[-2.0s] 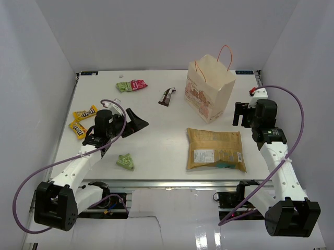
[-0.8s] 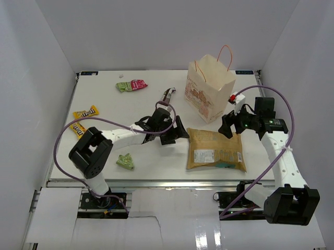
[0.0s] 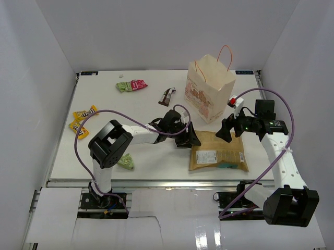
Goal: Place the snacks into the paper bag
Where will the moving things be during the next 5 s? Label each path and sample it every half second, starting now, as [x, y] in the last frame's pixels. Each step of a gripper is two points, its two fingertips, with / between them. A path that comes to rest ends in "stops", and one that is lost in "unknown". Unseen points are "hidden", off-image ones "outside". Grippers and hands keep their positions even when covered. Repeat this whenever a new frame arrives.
large brown snack pouch: [218, 151] [218, 151] [203, 150] [191, 144] [185, 142] [172, 144] [169, 145] [168, 147] [165, 112] [177, 40] [213, 36]
robot's left gripper: [193, 147]/[201, 144] [196, 148]/[198, 148] [185, 145]/[185, 145] [176, 135]/[177, 136] [175, 130]/[175, 131] [175, 126]/[175, 128] [174, 127]/[175, 129] [173, 128]/[174, 130] [149, 92]/[166, 104] [117, 87]/[138, 92] [126, 98]/[146, 102]
robot's right gripper: [216, 134]/[226, 124] [215, 137]/[224, 125] [214, 145]/[216, 125] [193, 133]/[192, 113] [182, 129]/[181, 111] [177, 126]/[175, 112] [182, 135]/[180, 122] [180, 132]/[180, 132] [182, 115]/[182, 115] [201, 34]/[201, 33] [243, 17]/[243, 16]

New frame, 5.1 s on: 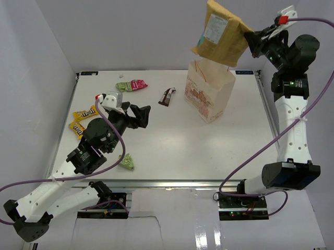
large brown snack pouch: [222, 35] [224, 55] [223, 67] [217, 91] stops
paper bag with orange handles: [210, 89] [211, 91] [214, 93] [218, 95] stops
dark brown candy bar: [167, 97] [167, 97] [167, 97] [167, 97] [167, 97] [169, 98] [171, 115] [176, 139] [176, 141] [186, 120] [224, 71]
robot's left gripper: [131, 102]/[150, 105] [135, 107]/[153, 110] [142, 114]/[159, 114] [157, 100]/[171, 99] [158, 96]/[170, 100] [164, 98]/[166, 99] [168, 120]/[170, 121] [171, 144]/[172, 145] [172, 145]/[173, 146] [156, 114]/[164, 122] [143, 126]/[155, 128]
robot's right gripper: [245, 33]/[246, 33] [243, 53]/[244, 53] [239, 62]/[241, 62] [227, 75]/[243, 64] [227, 110]/[241, 99] [222, 120]/[231, 107] [203, 154]/[200, 134] [186, 140]/[178, 122] [178, 141]/[176, 138] [190, 123]/[189, 120] [239, 59]/[241, 57]

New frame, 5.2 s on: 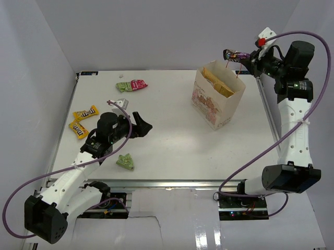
dark brown candy bar: [236, 55] [218, 65] [220, 72] hidden hidden hidden hidden hidden hidden hidden hidden
green snack packet: [125, 162] [125, 162] [125, 162] [125, 162] [124, 165] [135, 156] [154, 140] hidden hidden [176, 127] [179, 106]
robot's left gripper: [138, 126]/[151, 126] [131, 135]/[145, 130] [124, 147]/[136, 137] [119, 156]/[130, 143] [114, 165]/[126, 156] [124, 160]/[126, 159] [155, 137]/[156, 135] [170, 129]/[172, 127] [171, 127]/[172, 125] [169, 127]/[172, 123] [158, 119]/[165, 109]
robot's right gripper: [240, 60]/[242, 58] [227, 63]/[230, 61] [223, 74]/[233, 68] [219, 78]/[236, 64] [218, 102]/[232, 88] [214, 102]/[225, 86] [182, 144]/[188, 130] [167, 134]/[180, 124] [169, 132]/[174, 129] [172, 128]/[172, 128] [179, 120]/[179, 120]

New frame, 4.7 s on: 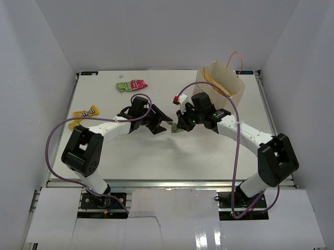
green snack packet: [176, 127] [181, 94] [215, 63] hidden hidden hidden hidden hidden hidden hidden hidden
green snack packet: [124, 86] [124, 86] [124, 86] hidden hidden [125, 86] [126, 87] [126, 97] [141, 115] [166, 132] [169, 135]
robot's left gripper: [166, 129]/[172, 120] [143, 105]/[154, 96] [128, 95]/[141, 89] [125, 100]/[136, 90] [127, 97]/[135, 85] [119, 91]/[128, 80] [116, 90]/[127, 83] [119, 91]/[121, 89] [135, 111]/[137, 110] [167, 130]/[168, 130] [169, 131]/[170, 131]
robot's right gripper: [177, 126]/[177, 126] [188, 96]/[188, 96] [229, 52]/[229, 51] [222, 75]/[230, 70] [220, 90]/[233, 77] [216, 111]/[228, 99] [219, 111]/[232, 99] [218, 115]/[228, 99] [192, 137]/[194, 121] [170, 130]/[179, 127] [172, 130]/[173, 130]

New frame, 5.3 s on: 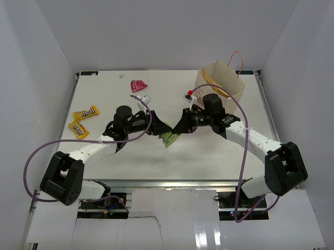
green snack packet: [169, 136] [188, 101] [225, 65] [224, 81] hidden hidden hidden hidden hidden hidden hidden
red snack packet: [138, 85] [138, 85] [138, 85] [138, 85] [138, 86] [139, 86] [138, 91] [142, 108] [153, 128] [159, 132] hidden
robot's left gripper: [166, 127]/[172, 129] [145, 100]/[157, 102] [138, 103]/[150, 99] [132, 99]/[143, 91] [131, 88]/[143, 83] [131, 78]/[143, 76] [133, 86]/[141, 85] [145, 101]/[148, 100] [161, 132]/[163, 129] [166, 136]/[168, 132] [167, 137]/[169, 133]
robot's right gripper: [172, 131]/[172, 131] [190, 95]/[190, 94] [229, 64]/[230, 64] [226, 81]/[234, 72] [224, 89]/[235, 77] [218, 108]/[228, 98] [217, 109]/[227, 98] [199, 126]/[202, 111] [167, 145]/[168, 129] [160, 142]/[161, 129] [161, 136]/[161, 133]

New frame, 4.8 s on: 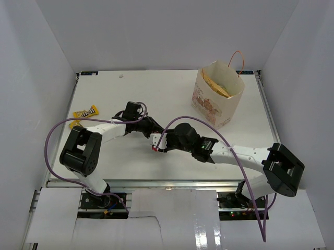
red snack packet: [159, 133] hidden [188, 97] [211, 69] [218, 71] hidden hidden hidden hidden hidden hidden
yellow M&M's packet: [86, 113] [86, 113] [86, 113] [86, 113] hidden [86, 113] [86, 113] [86, 114] [130, 116] [173, 122] [181, 121]
robot's left gripper: [167, 136]/[169, 133] [165, 140]/[171, 128] [143, 118]/[148, 107] [106, 100]/[120, 93] [93, 120]/[105, 109] [89, 122]/[97, 108] [89, 121]/[90, 107] [88, 118]/[89, 112] [130, 120]/[132, 117] [176, 129]/[177, 130] [182, 130]/[183, 131]
robot's right gripper: [161, 140]/[161, 132] [162, 138]/[162, 136] [179, 127]/[179, 126] [225, 56]/[227, 55] [220, 76]/[226, 72] [218, 84]/[233, 70] [214, 105]/[226, 90] [213, 108]/[224, 92] [197, 126]/[200, 111] [176, 125]/[186, 121] [175, 118]/[182, 118]

